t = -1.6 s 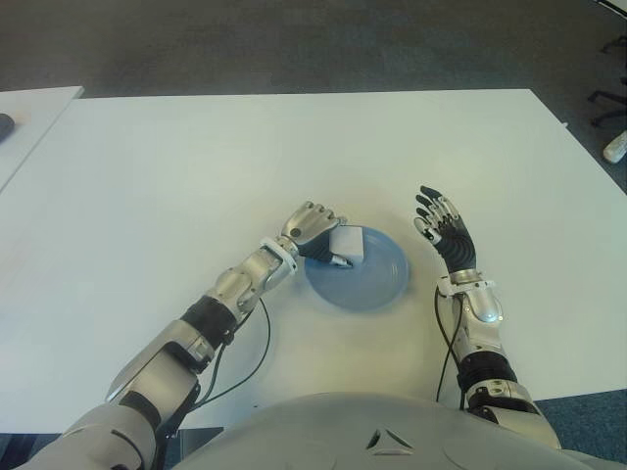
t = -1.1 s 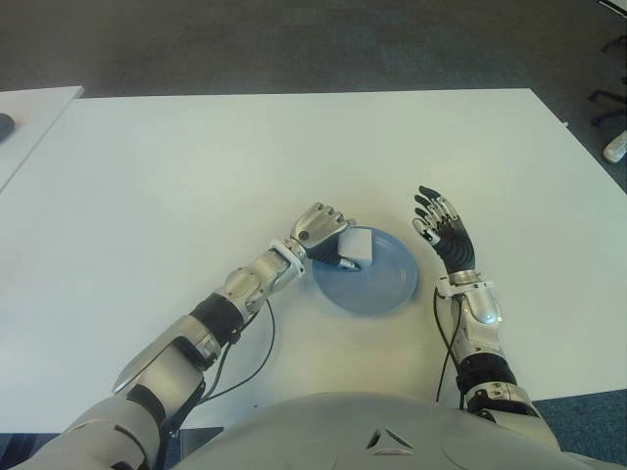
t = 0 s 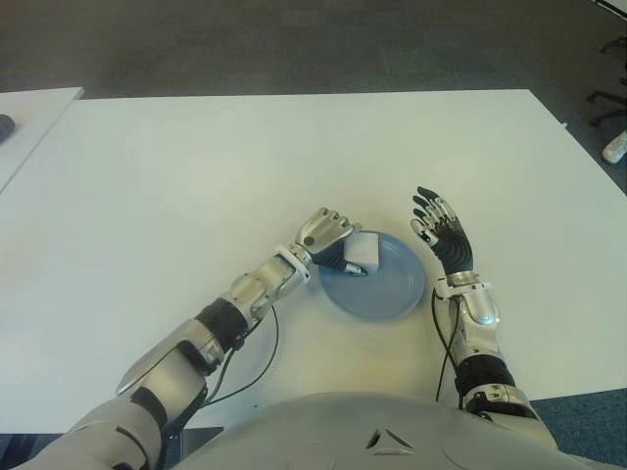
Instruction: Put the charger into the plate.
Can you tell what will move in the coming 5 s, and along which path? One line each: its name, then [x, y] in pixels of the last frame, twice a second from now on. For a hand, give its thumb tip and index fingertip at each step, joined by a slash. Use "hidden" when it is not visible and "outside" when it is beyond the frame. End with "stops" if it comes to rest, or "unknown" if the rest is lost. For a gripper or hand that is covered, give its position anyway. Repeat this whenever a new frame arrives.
white charger: [361, 252] [355, 256] [350, 260] [345, 261] [342, 257] [338, 253] [345, 258] [355, 266] [362, 271] stops
blue plate: [371, 275] [366, 282] [361, 288] stops
left robot hand: [366, 273]/[360, 227] [360, 278]/[354, 231] [354, 282]/[349, 234] [349, 284]/[344, 235] [346, 281]/[341, 231] [341, 276]/[337, 227] [342, 277]/[340, 224] [344, 280]/[346, 220] [345, 281]/[349, 218] [338, 270]/[343, 206] [320, 245]/[322, 179]

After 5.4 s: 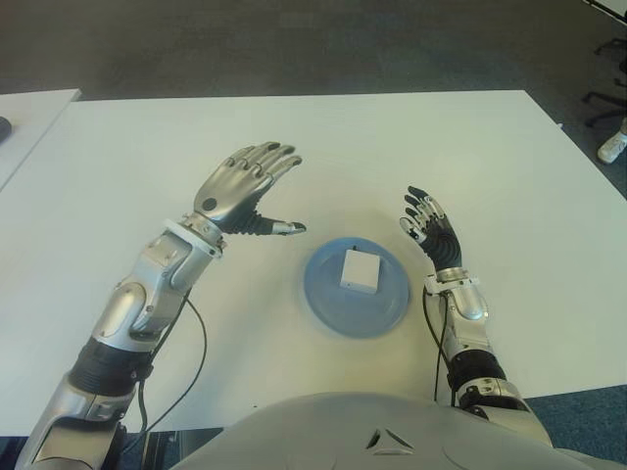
left robot hand: [305, 228]/[301, 160] [300, 221]/[287, 169] [296, 213]/[273, 179] [284, 222]/[260, 196] [275, 230]/[247, 204] [281, 236]/[252, 210] [277, 242]/[246, 216] [267, 243]/[234, 215] [263, 243]/[231, 217] [247, 237]/[226, 219] [242, 236]/[223, 217]

